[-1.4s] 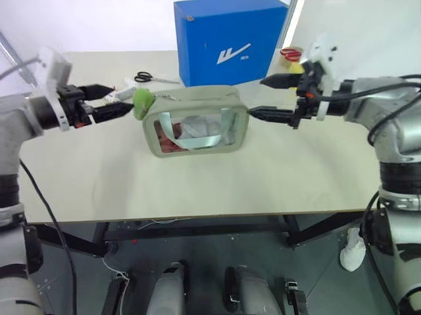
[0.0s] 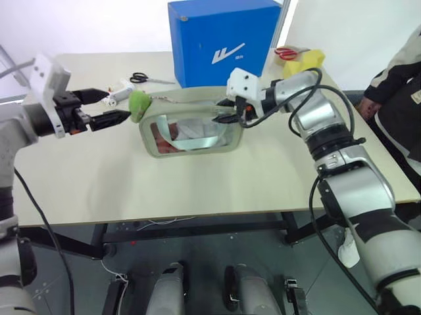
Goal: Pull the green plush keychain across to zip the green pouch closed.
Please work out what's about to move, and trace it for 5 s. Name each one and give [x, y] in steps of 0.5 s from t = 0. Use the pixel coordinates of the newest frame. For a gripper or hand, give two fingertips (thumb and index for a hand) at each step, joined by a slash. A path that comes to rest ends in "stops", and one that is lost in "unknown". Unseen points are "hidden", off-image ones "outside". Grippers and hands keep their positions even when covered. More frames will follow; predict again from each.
green pouch with clear window: [191, 121] [191, 128] [190, 135] [188, 138] [189, 138] [190, 139] [188, 140] [186, 139] stops
green plush ring keychain: [139, 105] [138, 107] [134, 113] [132, 116] [133, 116] [134, 117] [132, 117] [132, 104] [158, 106] [167, 109] [168, 110]
left gripper: [110, 94]/[132, 114] [105, 91]/[128, 110] [108, 91]/[130, 110] [110, 91]/[131, 110] [100, 96]/[123, 113] [105, 102]/[127, 118] [120, 108]/[129, 116] [126, 99]/[127, 102] [155, 99]/[156, 103] [138, 83]/[154, 104] [135, 99]/[148, 116]
right gripper: [216, 104]/[211, 120] [214, 117]/[210, 127] [213, 122]/[209, 131] [211, 122]/[208, 138] [220, 115]/[220, 137] [224, 124]/[223, 134] [223, 128]/[221, 135] [221, 128]/[219, 134] [220, 126]/[218, 133] stops
bystander's hand: [357, 108]/[363, 120] [370, 112]/[374, 123] [362, 107]/[367, 119] [355, 106]/[360, 118] [373, 115]/[378, 127] [363, 109]/[368, 121] [359, 109]/[364, 121] [371, 116]/[376, 126] [360, 108]/[365, 119] [352, 105]/[358, 116] [353, 102]/[358, 114]

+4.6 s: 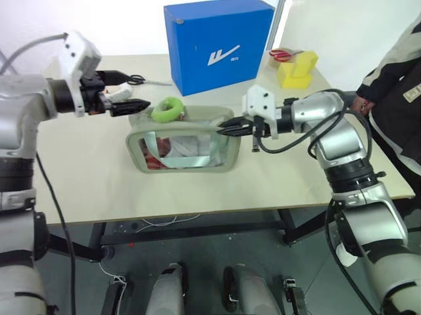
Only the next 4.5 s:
green pouch with clear window: [183, 139] [183, 139] [184, 139] [185, 139] [187, 140] [188, 139] stops
green plush ring keychain: [167, 110] [168, 110] [169, 110] [170, 110] [172, 112] [189, 105] [228, 87] [261, 110] [249, 147] [247, 149]
left gripper: [132, 79]/[151, 104] [136, 104]/[147, 119] [140, 129]/[144, 134] [143, 134]/[145, 137] [145, 134]/[147, 137] [146, 133]/[148, 136] [147, 131]/[149, 134] [149, 131]/[151, 134] [148, 133]/[150, 136] [133, 118]/[149, 142]
right gripper: [218, 125]/[216, 132] [217, 125]/[216, 133] [217, 124]/[216, 133] [210, 110]/[208, 133] [186, 102]/[182, 119] [192, 93]/[188, 105] [230, 81]/[231, 85] [264, 108]/[265, 113] [246, 144]/[247, 150] [266, 112]/[252, 138]
bystander's hand: [351, 105]/[357, 116] [354, 102]/[359, 113] [357, 98]/[361, 110] [360, 106]/[365, 118] [366, 113]/[372, 126] [367, 114]/[372, 125] [381, 117]/[386, 127] [394, 130]/[401, 143] [378, 119]/[385, 131] [354, 107]/[360, 117]

